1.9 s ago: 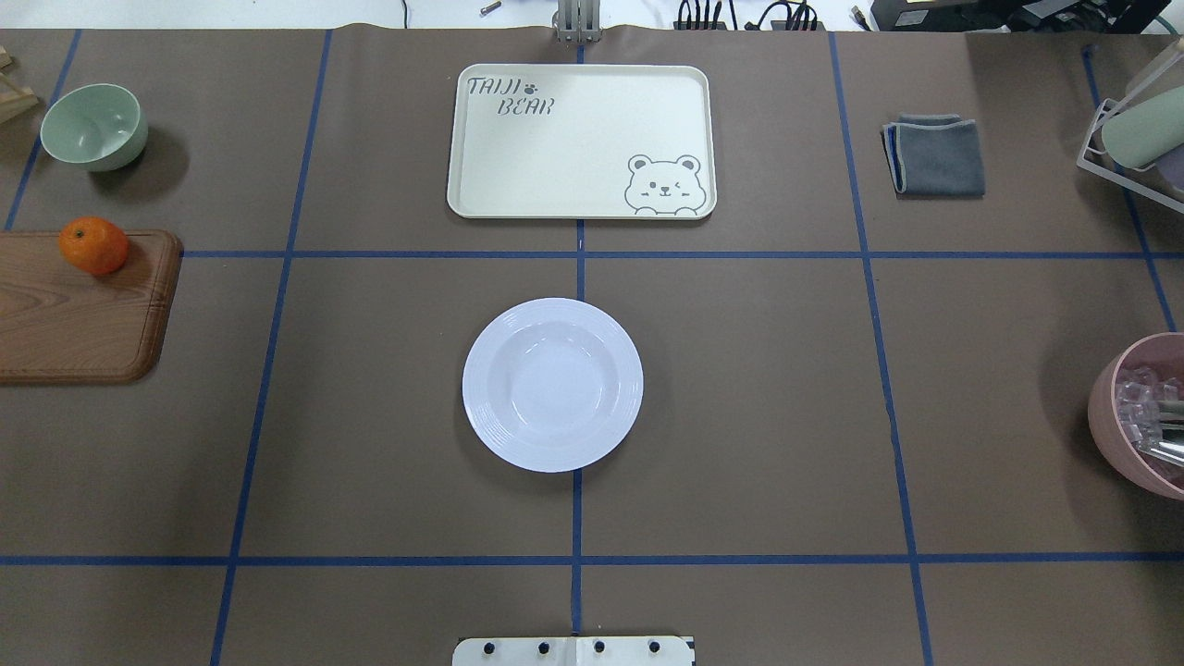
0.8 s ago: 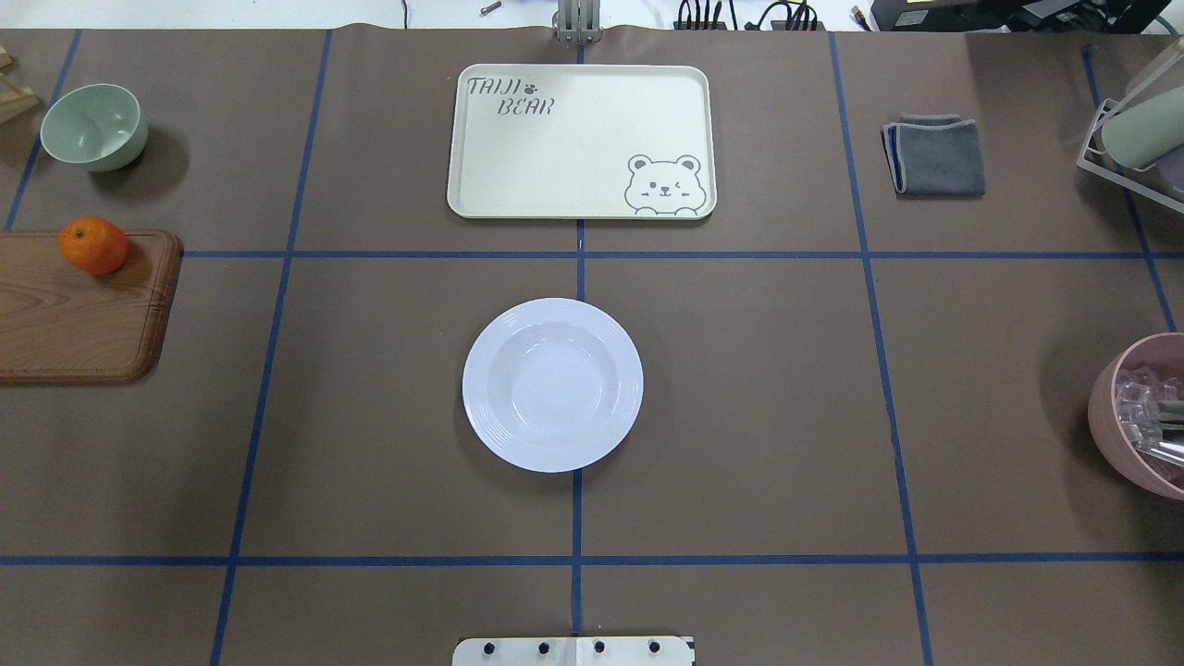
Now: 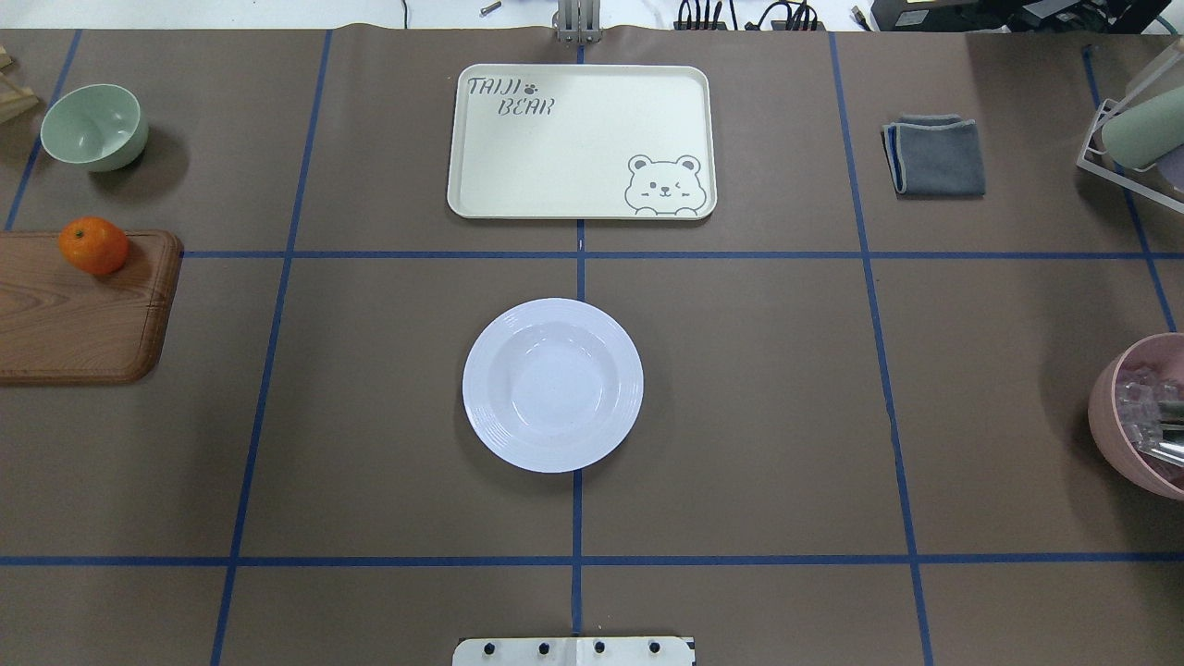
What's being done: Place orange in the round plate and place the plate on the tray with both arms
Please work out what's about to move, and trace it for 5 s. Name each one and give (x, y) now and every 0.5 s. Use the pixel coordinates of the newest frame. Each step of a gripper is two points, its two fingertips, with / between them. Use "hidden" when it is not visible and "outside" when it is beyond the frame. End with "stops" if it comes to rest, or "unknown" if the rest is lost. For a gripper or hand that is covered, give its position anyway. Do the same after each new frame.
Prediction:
orange: (94, 246) (94, 246) (94, 246) (94, 246) (94, 246) (97, 246) (120, 241) (217, 204) (397, 261) (510, 330) (545, 384)
robot's left gripper: outside outside outside/(31, 183) (46, 197)/(111, 205) (52, 213)/(117, 221) (69, 232)/(128, 241) (87, 230)/(134, 239) (188, 192)/(238, 192) (373, 251)/(427, 245) (482, 322)/(539, 314) (515, 371)/(571, 366)
robot's right gripper: outside outside (1140, 200)/outside (1124, 207)/outside (1124, 208)/outside (1126, 210)/outside (1127, 210)/outside (1103, 202)/(1180, 199) (1012, 207)/(1084, 196) (889, 256)/(959, 236) (803, 313)/(875, 292)

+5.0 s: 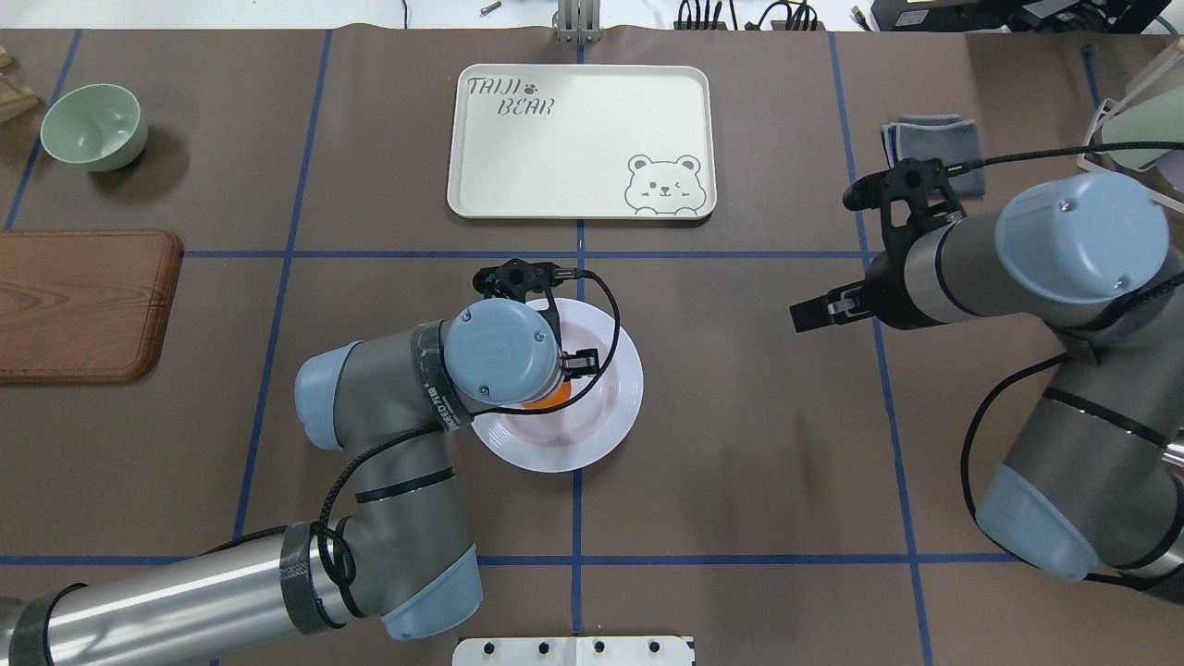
robot's left gripper: (515, 371)/(571, 366) (491, 314)/(566, 311) (192, 146)/(273, 169) outside outside outside outside stops
robot's right gripper: (802, 315)/(873, 293) (742, 356)/(813, 335) (692, 391)/(767, 378) (654, 391)/(724, 413) (603, 373)/(654, 417) (589, 362)/(637, 409) (584, 347)/(626, 395) (590, 347)/(630, 395) (601, 365)/(639, 412) (606, 374)/(639, 416) (598, 364)/(629, 405)

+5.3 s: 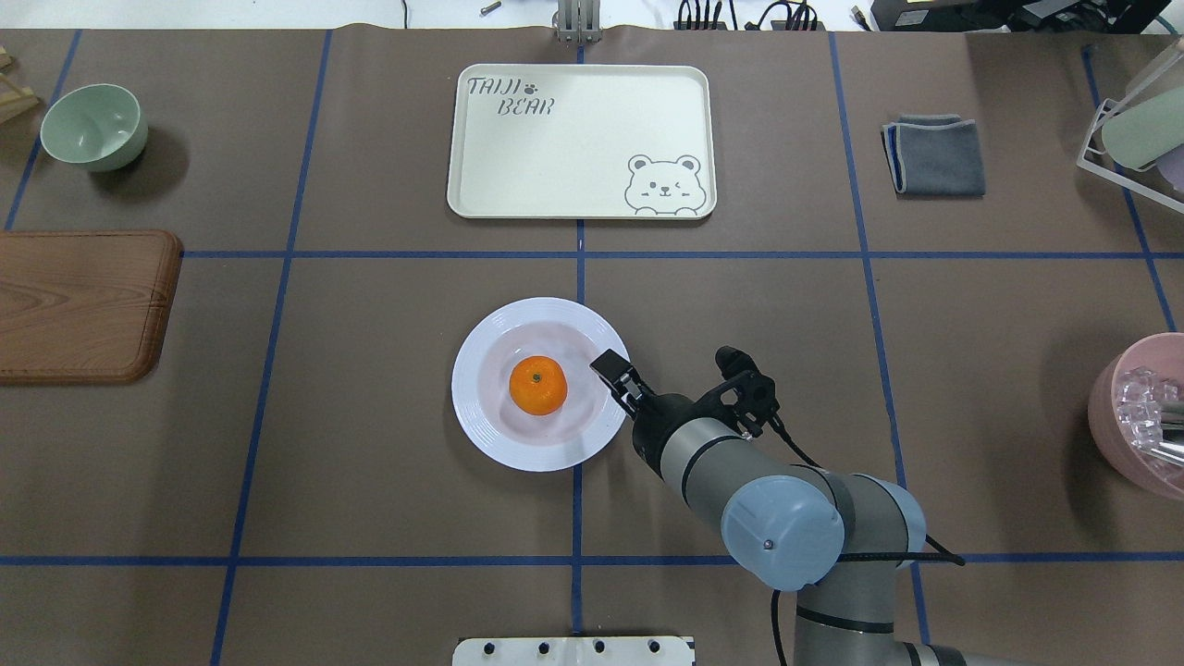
orange: (538, 385) (538, 385) (538, 385) (535, 383) (529, 379) (524, 372) (519, 367) (518, 363) (510, 349) stops
round white plate: (542, 385) (542, 385) (542, 385) (539, 382) (533, 377) (527, 372) (523, 369) (522, 365) (525, 364) (528, 371) (529, 378)
robot's right gripper: (600, 363)/(633, 405) (618, 379)/(654, 420) (595, 376)/(630, 416) (594, 371)/(623, 405) (596, 376)/(618, 401) (600, 385)/(608, 394) (591, 378)/(596, 384) (590, 370)/(593, 373) (596, 366)/(598, 369) (605, 381)/(609, 385) (586, 385)/(611, 413)

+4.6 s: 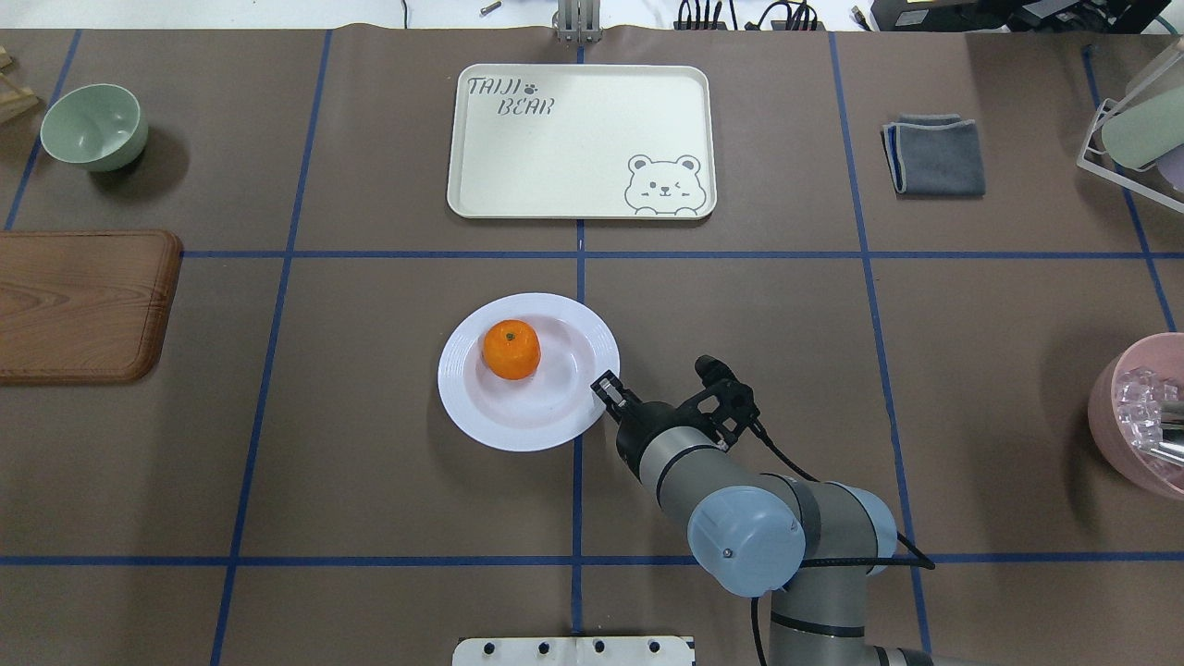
orange: (511, 350) (509, 359) (509, 363) (509, 363) (504, 357) (499, 353) (495, 350) (491, 339) (498, 336) (508, 335) (518, 324)
round white plate: (529, 372) (529, 380) (529, 383) (529, 383) (524, 376) (520, 370) (517, 367) (512, 360) (517, 356) (526, 351) (535, 338)
robot's right gripper: (602, 382)/(610, 390) (582, 386)/(614, 421) (568, 398)/(606, 438) (557, 397)/(594, 437) (556, 389)/(593, 428) (554, 373)/(590, 412) (554, 372)/(589, 408) (566, 385)/(578, 397) (564, 381)/(574, 392) (578, 369)/(582, 374) (583, 353)/(585, 356)

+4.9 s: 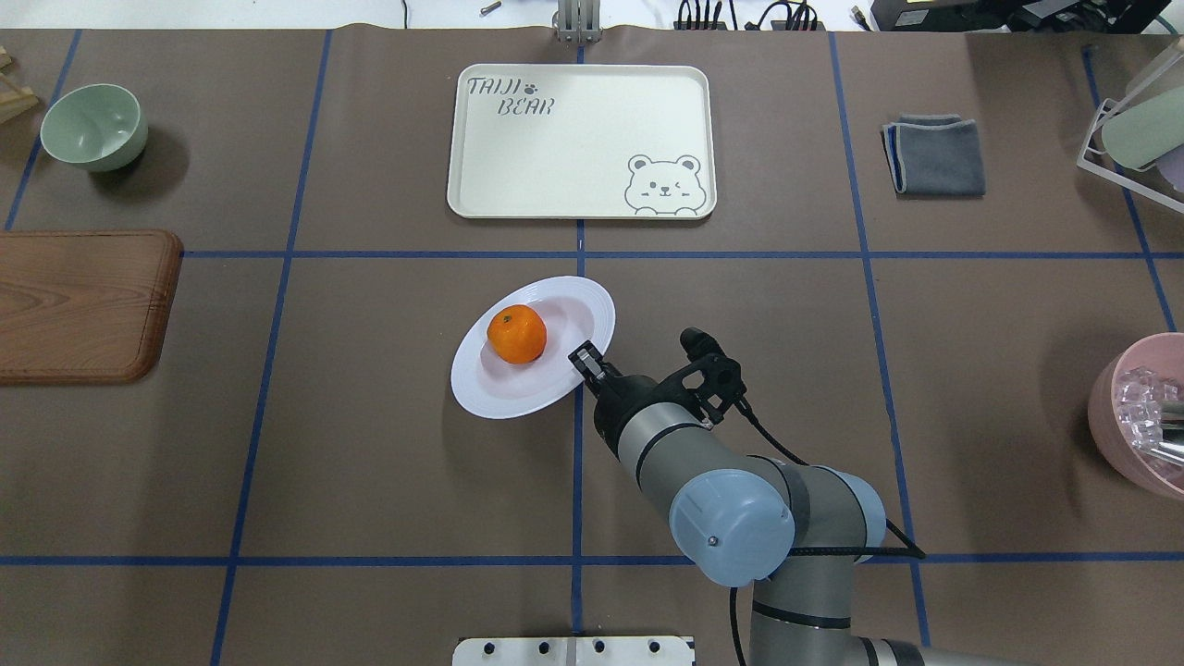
orange: (516, 335) (525, 294) (535, 251) (556, 181) (555, 137) (557, 117) stops
round white plate: (533, 348) (542, 308) (553, 265) (572, 193) (569, 147) (569, 128) stops
robot's right gripper: (582, 357)/(584, 359) (586, 337)/(588, 340) (605, 275)/(607, 279) (615, 185)/(616, 188) (605, 143)/(606, 147) (611, 133)/(613, 137) (615, 129)/(647, 165) (724, 181)/(788, 200) (965, 205)/(1037, 194) outside outside

